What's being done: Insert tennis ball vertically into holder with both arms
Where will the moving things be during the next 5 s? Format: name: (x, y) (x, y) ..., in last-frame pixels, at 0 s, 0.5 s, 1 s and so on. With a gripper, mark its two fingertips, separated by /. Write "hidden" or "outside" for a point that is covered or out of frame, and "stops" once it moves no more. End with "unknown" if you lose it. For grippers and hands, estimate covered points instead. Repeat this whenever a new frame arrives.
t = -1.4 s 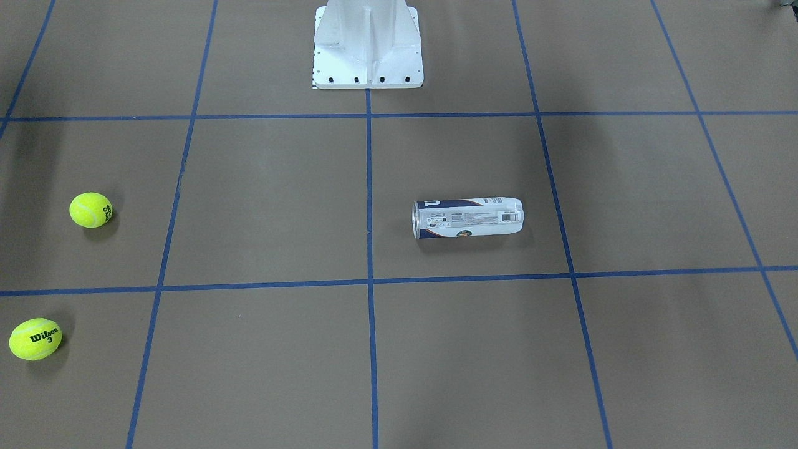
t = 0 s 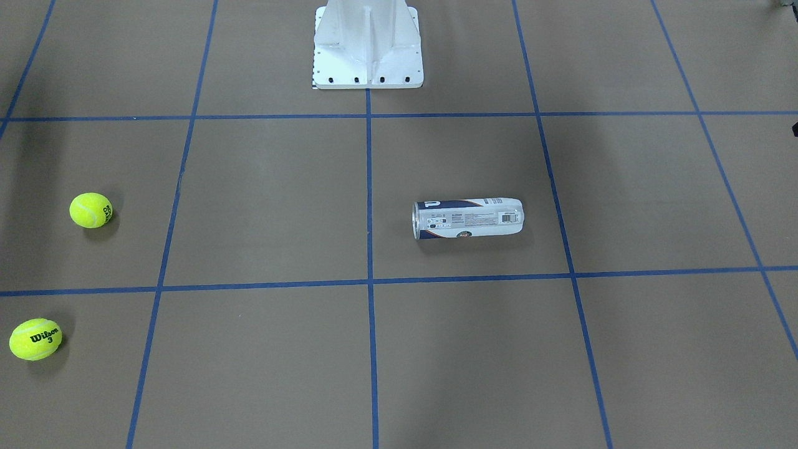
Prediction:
clear tennis ball can: (468, 218) (468, 218) (468, 218) (468, 218) (468, 218) (468, 218) (468, 218) (468, 218) (468, 218) (468, 218) (449, 213)
robot's left gripper: outside/(795, 134) (734, 184)/(676, 151) (565, 196)/(522, 157) (461, 176)/(438, 139) (417, 198)/(406, 159) (423, 220)/(417, 182) (422, 231)/(416, 193) (418, 230)/(413, 194) (418, 238)/(413, 201) (419, 241)/(415, 205) (418, 240)/(413, 208)

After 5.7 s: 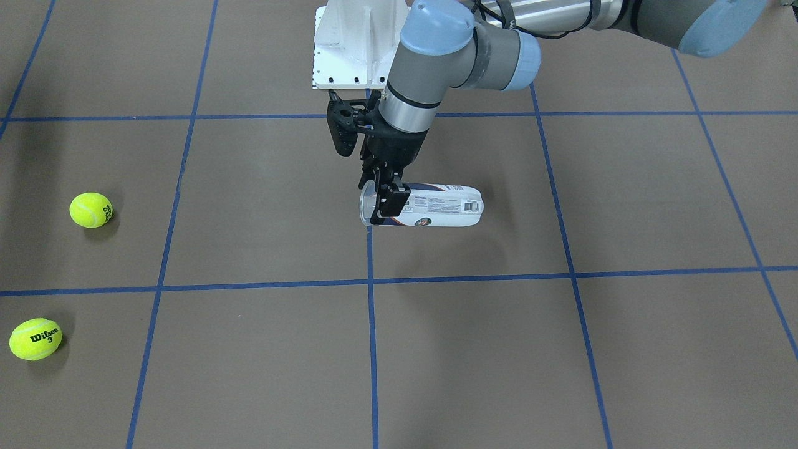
clear tennis ball can: (421, 206) (391, 200) (399, 207) (410, 215) (415, 221) stops
robot's left gripper: (377, 220)/(367, 190) (371, 206)/(346, 172) (411, 202)/(377, 166) (434, 209)/(400, 175) (437, 219)/(404, 187) (436, 223)/(404, 192) (435, 224)/(403, 194) (435, 224)/(402, 193) (442, 224)/(404, 187) (435, 210)/(396, 170) (445, 191)/(403, 148)

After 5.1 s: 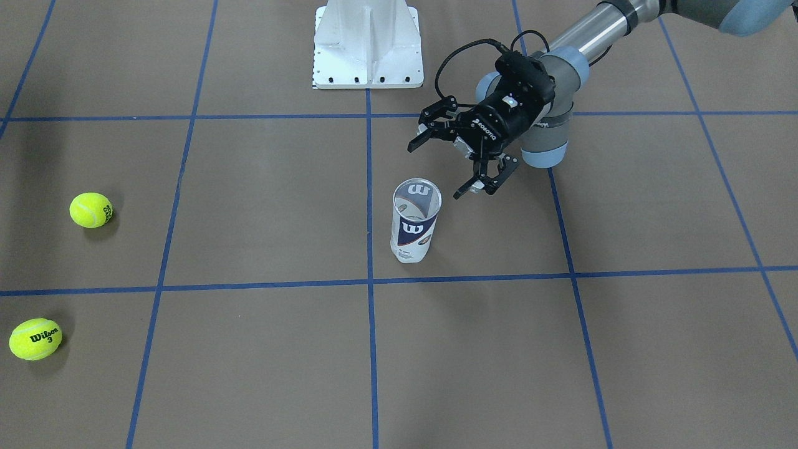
yellow tennis ball: (91, 210) (91, 210) (91, 210) (91, 210) (91, 210) (91, 210) (91, 211) (91, 212) (92, 209) (95, 205) (107, 203)
robot's left gripper: (455, 190)/(412, 147) (518, 200)/(471, 159) (554, 213)/(514, 174) (556, 214)/(517, 176) (553, 215)/(515, 177) (552, 215)/(514, 177) (553, 215)/(515, 178) (554, 215)/(516, 178) (552, 215)/(514, 177) (549, 217)/(511, 179) (519, 221)/(484, 184)
robot's right gripper: outside outside outside (22, 193)/outside (84, 205)/(35, 205) (96, 218)/(50, 221) (104, 219)/(59, 223) (114, 214)/(69, 219) (116, 213)/(77, 218) (119, 207)/(87, 212) (131, 202)/(96, 209)

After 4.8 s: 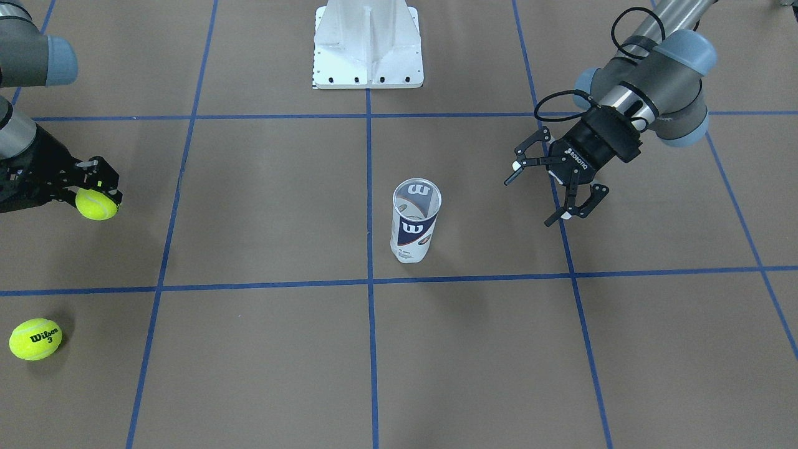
yellow tennis ball: (96, 202) (127, 206) (153, 207) (170, 204) (175, 203) (180, 202) (186, 200) (189, 200) (189, 202) (191, 202) (208, 196)
robot's left gripper: (535, 224)/(498, 187) (489, 212)/(455, 178) (459, 212)/(427, 180) (436, 223)/(405, 191) (430, 230)/(398, 198) (432, 233)/(401, 201) (436, 237)/(404, 206) (438, 240)/(405, 209) (424, 246)/(390, 215) (423, 252)/(389, 221) (426, 255)/(391, 225)
robot's right gripper: (123, 200)/(89, 207) (155, 207)/(119, 213) (184, 206)/(147, 212) (199, 202)/(161, 209) (204, 202)/(166, 209) (211, 200)/(174, 207) (216, 199)/(178, 206) (216, 200)/(179, 207) (215, 202)/(178, 209) (218, 202)/(181, 208) (236, 195)/(199, 202)

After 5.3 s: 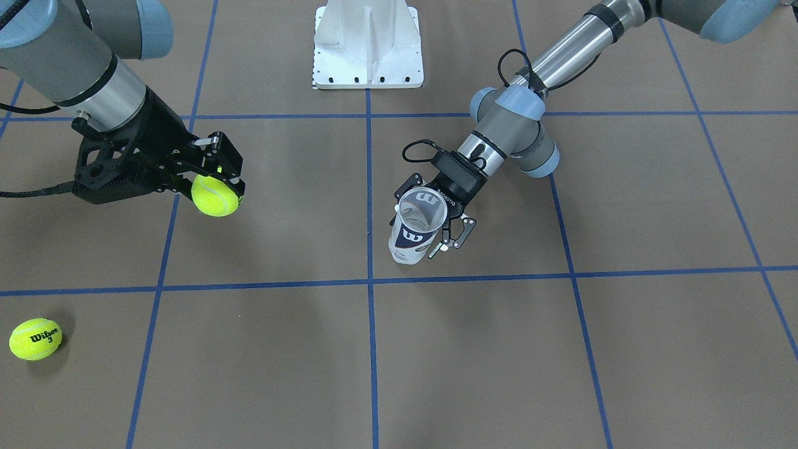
yellow tennis ball: (216, 193) (241, 181) (320, 172) (381, 183) (430, 201) (429, 206) (428, 211) (427, 216) (425, 218) stops
robot's right gripper: (245, 191)/(208, 199) (267, 181)/(229, 190) (339, 166)/(298, 175) (437, 189)/(393, 194) (455, 201)/(413, 204) (451, 211)/(410, 212) (458, 208)/(402, 210) (467, 202)/(408, 205) (460, 210)/(437, 211) (440, 224)/(440, 224) (440, 222)/(440, 222)

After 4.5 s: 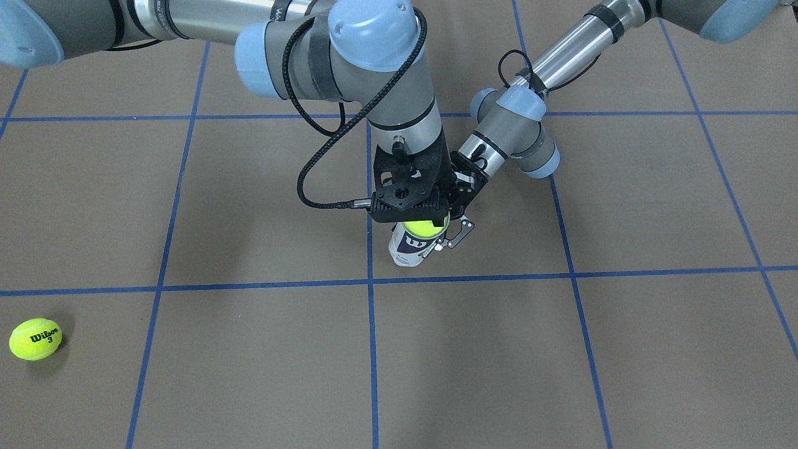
yellow Wilson tennis ball: (35, 339) (35, 339) (35, 339) (35, 339) (35, 339) (35, 339) (35, 339) (35, 339) (35, 339) (55, 335) (97, 326)
robot's right gripper: (440, 224)/(440, 224) (440, 222)/(440, 222) (425, 236)/(425, 236) (216, 321)/(170, 327) (58, 339)/outside (43, 340)/outside (65, 332)/(7, 349) (63, 330)/(6, 346) (62, 331)/(8, 346) (59, 336)/(18, 347) (58, 348)/(16, 360)

